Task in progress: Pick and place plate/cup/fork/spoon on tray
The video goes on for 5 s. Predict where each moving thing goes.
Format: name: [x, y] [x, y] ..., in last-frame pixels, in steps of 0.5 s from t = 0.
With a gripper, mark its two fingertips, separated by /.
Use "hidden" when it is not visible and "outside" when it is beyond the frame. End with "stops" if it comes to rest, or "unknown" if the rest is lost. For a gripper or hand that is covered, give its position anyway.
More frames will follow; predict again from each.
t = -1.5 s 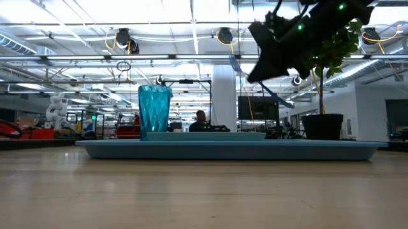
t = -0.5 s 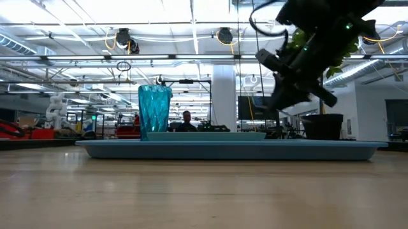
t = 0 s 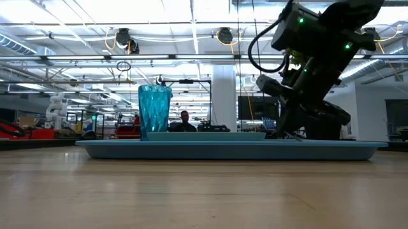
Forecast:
robot's right gripper: [274, 128]/[275, 129] [273, 130]/[274, 131] [271, 131]/[273, 131] [263, 141]/[264, 142] [262, 141]/[265, 142] [263, 134]/[270, 136] [267, 123]/[272, 126] [284, 126]/[283, 126] [284, 142]/[284, 142] [284, 144]/[284, 144] [281, 148]/[281, 148]

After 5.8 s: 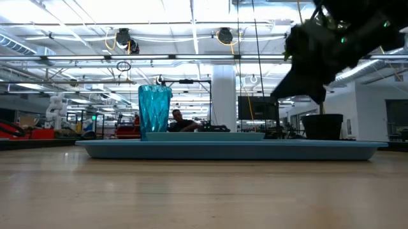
teal plastic spoon: hidden hidden hidden hidden hidden hidden hidden hidden hidden [398, 111] [359, 115]
robot's right gripper: [271, 96]/[271, 96] [316, 48]/[316, 48] outside outside outside outside outside outside outside outside [346, 112]/[346, 112]

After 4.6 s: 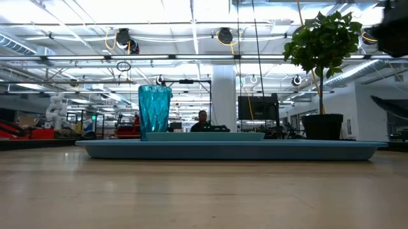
teal plastic spoon: [398, 111] [349, 116] [301, 118] [293, 123] [287, 129] [286, 140] [286, 144] stops
robot's right gripper: outside [330, 112]/[330, 112] [285, 111]/[285, 111] [278, 116]/[278, 116] [276, 121]/[277, 122] [281, 138]/[282, 138] [282, 140]/[283, 140] [280, 139]/[284, 140] [281, 122]/[285, 124] [300, 119]/[300, 119] [317, 146]/[317, 146]

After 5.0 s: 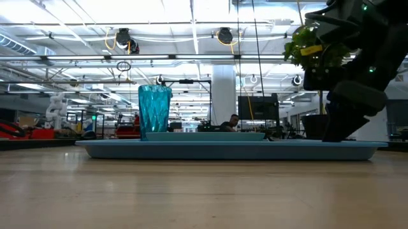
robot's left gripper: outside outside outside outside outside outside outside outside [104, 40]/[103, 40] [88, 48]/[88, 48] [89, 44]/[88, 44]
robot's right gripper: [317, 146]/[317, 146] [315, 146]/[315, 146] [311, 123]/[311, 123] [297, 92]/[297, 92] [285, 65]/[285, 65] [312, 71]/[312, 71] [329, 49]/[329, 49] [332, 48]/[332, 48] [330, 59]/[330, 59] [329, 56]/[329, 56] [346, 49]/[346, 49]

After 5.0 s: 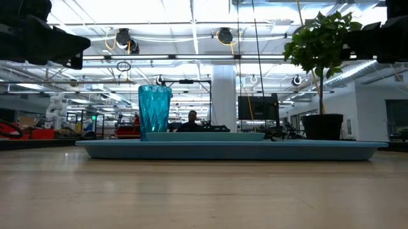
robot's left gripper: [89, 44]/[88, 44] [88, 38]/[87, 37] [88, 35]/[87, 34] [88, 34]/[87, 34] [88, 35]/[87, 35] [83, 36]/[83, 35] [80, 44]/[80, 44] [84, 31]/[83, 31] [77, 41]/[76, 41] stops
robot's right gripper: [346, 49]/[346, 49] [345, 51]/[345, 51] [329, 58]/[329, 58] [326, 64]/[326, 64] [326, 58]/[326, 58] stops

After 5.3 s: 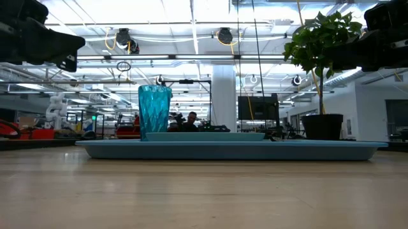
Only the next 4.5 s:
robot's left gripper: [83, 44]/[82, 44] [89, 47]/[89, 47] [86, 49]/[85, 49] [87, 53]/[86, 53] [98, 55]/[98, 55] [94, 51]/[94, 51] stops

